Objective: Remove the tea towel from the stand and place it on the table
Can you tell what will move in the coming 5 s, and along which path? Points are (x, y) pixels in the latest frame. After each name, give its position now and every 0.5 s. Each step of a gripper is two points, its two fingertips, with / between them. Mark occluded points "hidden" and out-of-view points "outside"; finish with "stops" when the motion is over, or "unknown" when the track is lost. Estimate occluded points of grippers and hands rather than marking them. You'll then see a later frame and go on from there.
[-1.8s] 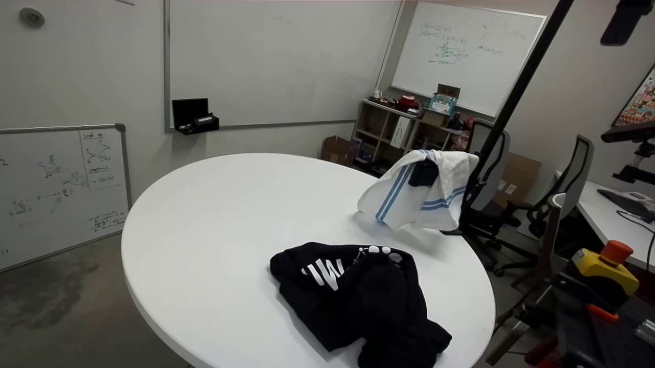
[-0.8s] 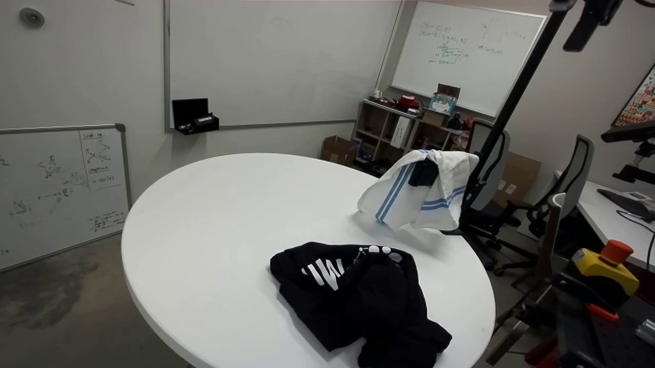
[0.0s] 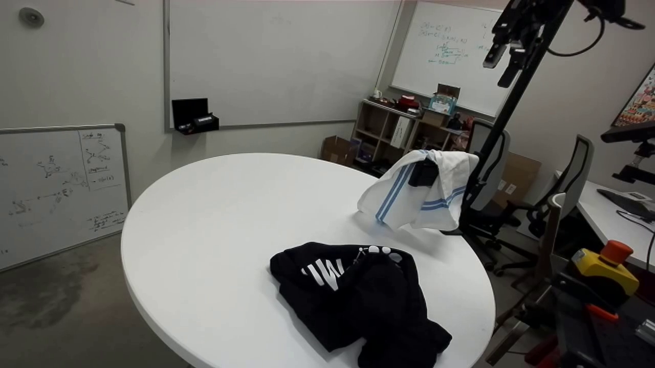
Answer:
gripper: (502, 88)/(488, 71) (462, 114)/(445, 107) (453, 132)/(436, 130) (458, 143)/(441, 143) (456, 154)/(439, 156) (450, 160)/(439, 162) (445, 164)/(444, 164) (443, 160)/(443, 160) (438, 140)/(438, 140) (446, 139)/(436, 137) (458, 142)/(439, 141)

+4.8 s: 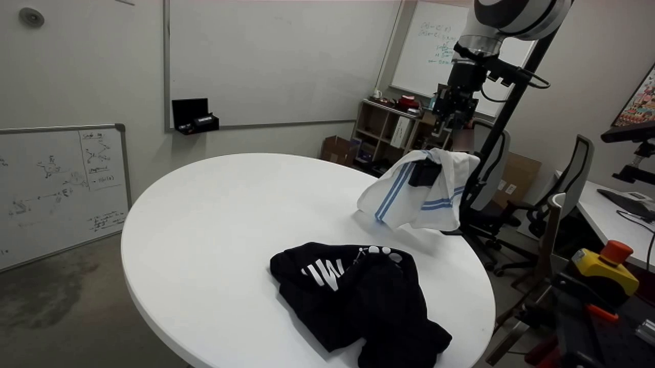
white tea towel with blue stripes: (420, 190) (420, 191) (419, 188) (418, 179) (416, 171) (416, 165) (417, 161) (418, 157) (415, 164) (407, 180) (400, 197)
gripper: (454, 139)/(437, 138) (458, 152)/(439, 152) (452, 163)/(444, 163) (449, 164)/(447, 164) (445, 152)/(443, 152) (447, 108)/(446, 107) (448, 67)/(447, 65) (456, 74)/(455, 72) (470, 115)/(469, 115) (450, 143)/(448, 143) (421, 159)/(419, 159)

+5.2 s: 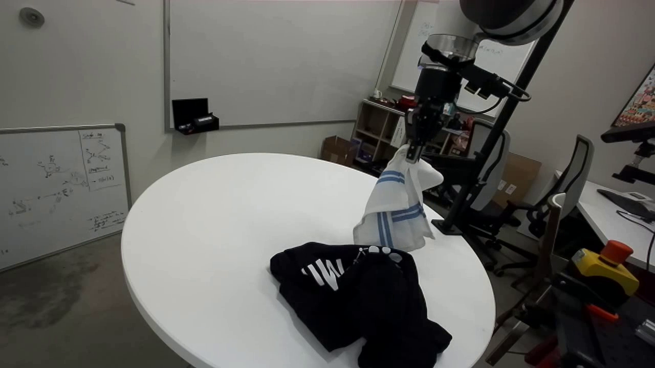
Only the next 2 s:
white tea towel with blue stripes: (397, 203) (384, 207) (360, 216) (340, 225) (340, 225)
gripper: (413, 163)/(411, 163) (397, 173)/(395, 173) (386, 178)/(380, 178) (395, 175)/(373, 174) (408, 157)/(378, 151)

